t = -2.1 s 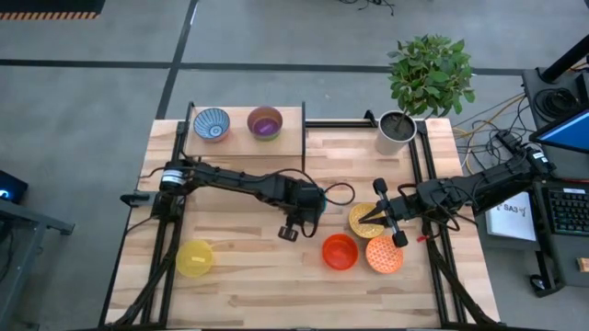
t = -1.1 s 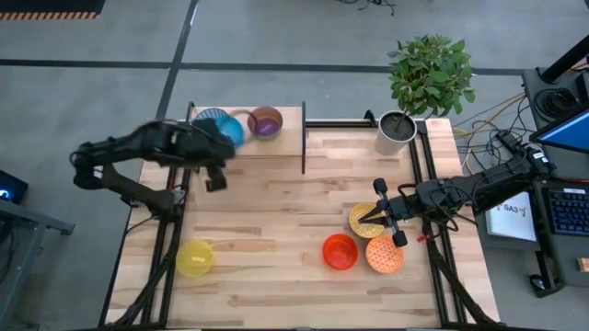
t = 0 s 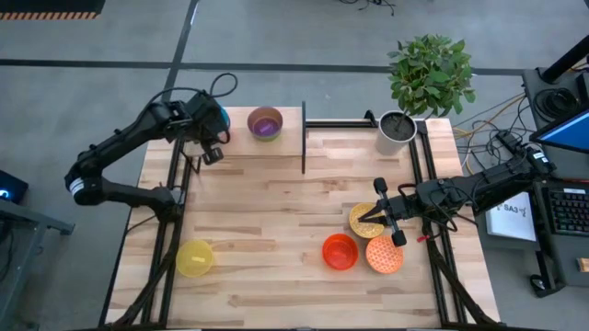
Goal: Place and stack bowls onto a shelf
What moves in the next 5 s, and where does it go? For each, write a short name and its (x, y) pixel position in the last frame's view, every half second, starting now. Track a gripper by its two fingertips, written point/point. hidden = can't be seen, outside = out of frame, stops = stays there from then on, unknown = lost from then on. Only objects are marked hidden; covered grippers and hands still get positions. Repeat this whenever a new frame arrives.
robot's left gripper: (218, 137)/(219, 137) (218, 134)/(219, 135) (218, 129)/(220, 134) (226, 120)/(228, 125) (228, 124)/(229, 126) (227, 126)/(228, 127) (222, 128)/(223, 130) (216, 132)/(217, 134) (219, 132)/(220, 134) (225, 138)/(226, 140) (240, 159)/(240, 161)
robot's right gripper: (359, 221)/(359, 221) (359, 221)/(359, 221) (359, 221)/(359, 221) (359, 221)/(359, 221) (359, 221)/(359, 221) (359, 221)/(359, 221) (359, 221)/(359, 221) (359, 221)/(359, 221) (356, 215)/(356, 215) (338, 217)/(338, 217) (346, 222)/(347, 222)

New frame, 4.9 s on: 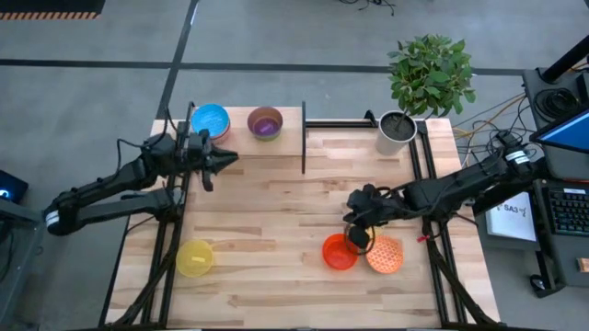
translucent yellow bowl: (194, 258) (194, 258) (194, 258) (194, 258) (194, 258) (192, 258) (200, 256) (237, 201) (273, 147) (270, 125) (261, 116)
robot's left gripper: (238, 154)/(238, 156) (253, 197)/(253, 198) (240, 216)/(240, 218) (208, 246)/(211, 250) (201, 260)/(209, 267) (209, 264)/(214, 270) (217, 271)/(217, 271) (240, 236)/(240, 236) (256, 169)/(256, 169) (253, 125)/(253, 125) (256, 123)/(256, 123)
robot's right gripper: (343, 220)/(343, 219) (345, 226)/(345, 226) (344, 227)/(344, 227) (342, 223)/(342, 223) (338, 219)/(338, 219) (336, 219)/(336, 219) (335, 219)/(335, 219) (336, 221)/(336, 220) (338, 221)/(338, 221) (336, 229)/(336, 229) (335, 229)/(335, 229)

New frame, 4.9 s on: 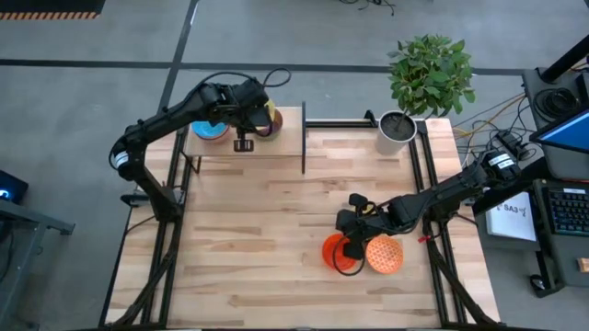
yellow patterned bowl: (366, 221) (366, 221) (366, 221) (366, 221) (366, 221) (366, 221) (361, 211) (326, 210) (308, 233) (309, 236) (310, 238)
robot's left gripper: (255, 124)/(255, 124) (257, 120)/(257, 125) (268, 142)/(268, 146) (268, 166)/(268, 169) (275, 180)/(275, 183) (281, 179)/(281, 182) (281, 179)/(281, 182) (285, 184)/(284, 189) (295, 219)/(288, 229) (301, 231)/(294, 239) (297, 234)/(297, 234)
robot's right gripper: (335, 229)/(335, 229) (335, 229)/(335, 229) (335, 229)/(335, 229) (336, 224)/(336, 224) (350, 228)/(353, 225) (346, 226)/(352, 221) (346, 222)/(346, 222) (324, 226)/(324, 226) (316, 248)/(316, 247) (318, 252)/(318, 252) (316, 249)/(314, 246)

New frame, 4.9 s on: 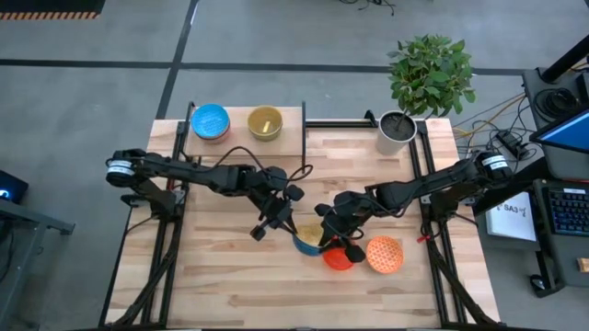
yellow patterned bowl: (310, 237) (307, 241) (304, 245) (302, 246) (302, 247) (302, 247) (303, 247) (294, 235) (250, 170) (216, 121) (211, 118)
red bowl: (340, 252) (342, 256) (345, 260) stops
robot's left gripper: (297, 234)/(297, 234) (293, 235)/(293, 235) (284, 249)/(284, 249) (290, 248)/(290, 248) (287, 252)/(284, 255) (294, 250)/(286, 259) (293, 262)/(290, 265) (289, 255)/(288, 256) (252, 188)/(252, 188) (213, 130)/(213, 130) (216, 131)/(216, 132)
robot's right gripper: (317, 250)/(316, 249) (312, 245)/(312, 245) (311, 243)/(311, 243) (313, 247)/(313, 247) (315, 249)/(315, 249) (328, 266)/(328, 266) (330, 268)/(330, 268) (329, 266)/(329, 266) (329, 260)/(329, 260) stops

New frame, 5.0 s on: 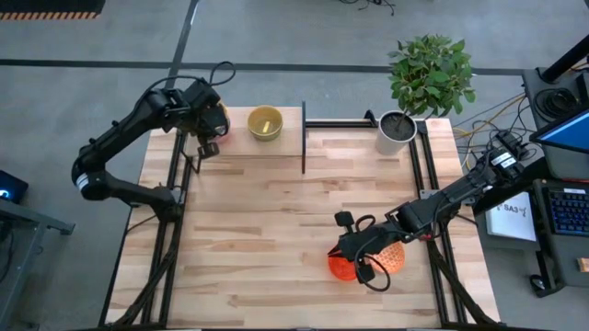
robot's left gripper: (216, 131)/(216, 132) (216, 129)/(216, 132) (213, 120)/(215, 129) (224, 116)/(225, 120) (224, 125)/(225, 127) (232, 136)/(233, 139) (236, 166)/(236, 169) stops
robot's right gripper: (328, 256)/(328, 256) (328, 256)/(328, 256) (325, 248)/(325, 248) (320, 250)/(320, 250) (319, 250)/(319, 250) (318, 241)/(318, 241) (326, 249)/(326, 249) (329, 253)/(329, 251) (340, 255)/(340, 243) (338, 252)/(337, 240) (331, 254)/(330, 243)

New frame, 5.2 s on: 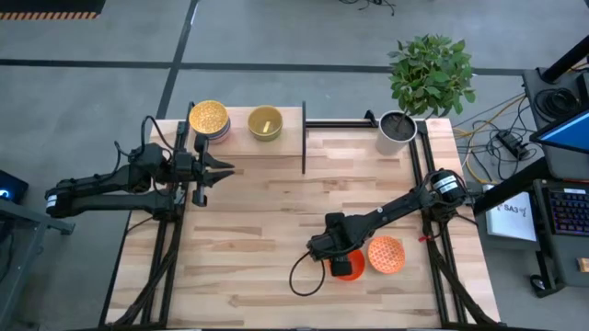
red bowl: (346, 262) (313, 250) (272, 126) (267, 114) (266, 114) (265, 116) stops
robot's right gripper: (331, 254)/(330, 243) (314, 234)/(314, 234) (285, 122)/(285, 122) (280, 102)/(280, 102) (281, 101)/(282, 100) (272, 97)/(276, 94) (262, 97)/(262, 96) (262, 99)/(262, 99) (261, 97)/(261, 97) (265, 133)/(265, 133) (288, 195)/(288, 194)

